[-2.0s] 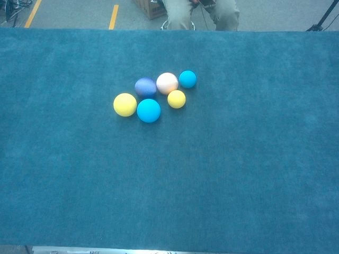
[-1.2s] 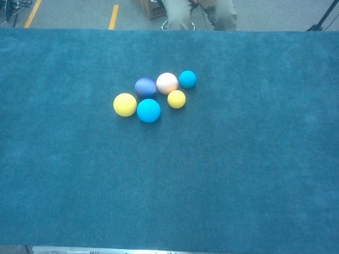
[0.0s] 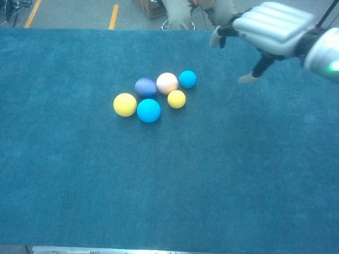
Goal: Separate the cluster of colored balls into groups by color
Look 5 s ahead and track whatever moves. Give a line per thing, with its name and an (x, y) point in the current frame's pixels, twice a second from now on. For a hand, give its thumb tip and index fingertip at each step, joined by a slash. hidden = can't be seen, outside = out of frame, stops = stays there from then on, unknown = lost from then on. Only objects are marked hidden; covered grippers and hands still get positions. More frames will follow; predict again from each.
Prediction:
small light blue ball: (188, 79) (188, 79) (188, 79) (188, 79) (188, 79) (190, 78) (201, 90) (224, 130) (239, 151) (241, 157) (239, 158)
right robot hand: (239, 81)/(212, 46) (214, 78)/(192, 48) (201, 86)/(182, 60) (197, 93)/(180, 68) (191, 88)/(180, 72) (193, 88)/(183, 71) (206, 101)/(190, 84) (233, 140)/(211, 125) (249, 160)/(226, 147) (249, 161)/(222, 146) (230, 142)/(200, 123)

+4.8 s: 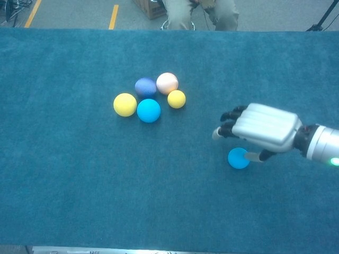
large light blue ball: (149, 111) (149, 111) (149, 111) (149, 111) (149, 112) (154, 119) (156, 124) (154, 125) (155, 126) (158, 136) (159, 143)
right robot hand: (245, 156)/(215, 138) (207, 122)/(178, 101) (185, 119)/(156, 96) (167, 117)/(139, 93) (168, 123)/(141, 99) (176, 128)/(149, 106) (180, 132)/(152, 111) (173, 131)/(145, 110) (171, 135)/(143, 113) (178, 140)/(153, 122) (182, 140)/(159, 123)

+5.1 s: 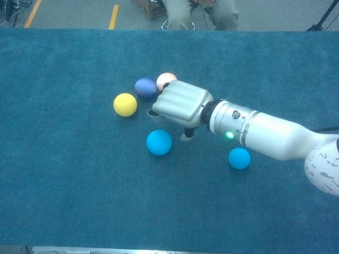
large light blue ball: (159, 143) (158, 142) (166, 146) (188, 156) (203, 163) (207, 164) stops
small yellow ball: hidden (176, 99) (176, 99) (176, 99) (176, 99) (176, 99) (176, 99) (176, 99) (176, 99) (164, 109) (149, 120)
right robot hand: (182, 139)/(158, 121) (177, 148)/(146, 129) (180, 156)/(150, 138) (200, 164)/(173, 149) (217, 169)/(189, 153) (213, 146)/(186, 125) (220, 119)/(196, 96) (221, 110)/(198, 86) (213, 113)/(189, 89) (196, 124)/(171, 101) (180, 133)/(154, 110)

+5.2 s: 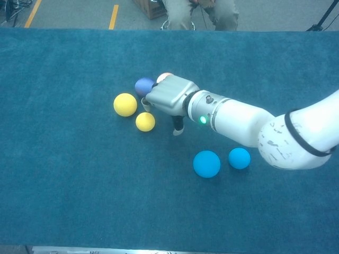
small yellow ball: (145, 122) (141, 122) (133, 124) (116, 129) (110, 130) stops
right robot hand: (175, 134)/(148, 111) (177, 138)/(150, 115) (170, 145)/(143, 122) (154, 154)/(126, 131) (149, 151)/(120, 127) (168, 124)/(140, 97) (219, 87)/(192, 53) (283, 67)/(259, 27) (321, 69)/(298, 26) (332, 70)/(311, 26) (338, 70)/(319, 26)
left robot hand: outside outside outside outside outside outside outside outside (68, 107)/(89, 77) (103, 111)/(122, 85) (114, 114)/(131, 91)

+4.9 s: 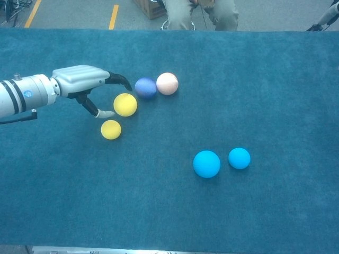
small yellow ball: (111, 130) (111, 130) (111, 130) (110, 133) (109, 138) (110, 140) (110, 140) (110, 140) (109, 140) (104, 141) (97, 138)
large yellow ball: (125, 105) (125, 105) (124, 108) (121, 115) (117, 118) (113, 120) (114, 119) (114, 119) (112, 119) (101, 117) (85, 112)
right robot hand: (338, 70)/(319, 26) (338, 70)/(321, 26) (338, 71)/(327, 26) (338, 71)/(328, 26) (338, 71)/(327, 26) (338, 71)/(326, 27) (338, 72)/(323, 29) (338, 74)/(323, 31) (338, 74)/(324, 31) (338, 74)/(324, 31) (338, 74)/(321, 30)
left robot hand: (113, 113)/(131, 90) (116, 117)/(133, 95) (118, 120)/(134, 99) (114, 125)/(130, 105) (106, 126)/(123, 105) (97, 124)/(115, 102) (104, 141)/(127, 120) (114, 144)/(138, 125) (103, 150)/(126, 131) (87, 146)/(108, 126) (69, 138)/(89, 120)

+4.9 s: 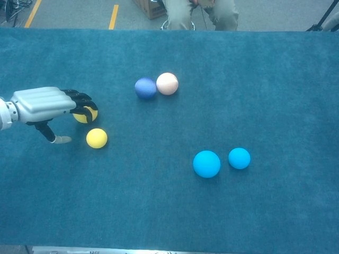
pale pink ball: (167, 84) (167, 84) (167, 84) (167, 84) (167, 84) (167, 84) (167, 84) (167, 84) (167, 84) (168, 83) (199, 68)
right robot hand: (338, 74)/(322, 30) (336, 76)/(318, 31) (320, 79)/(297, 35) (252, 77)/(228, 42) (212, 83)/(187, 54) (191, 87)/(169, 61) (179, 89)/(158, 64) (176, 94)/(157, 68) (176, 94)/(158, 71) (177, 92)/(161, 71) (208, 77)/(192, 55)
left robot hand: (70, 139)/(90, 122) (61, 133)/(83, 115) (42, 117)/(64, 96) (5, 93)/(11, 70) outside outside outside outside outside outside outside

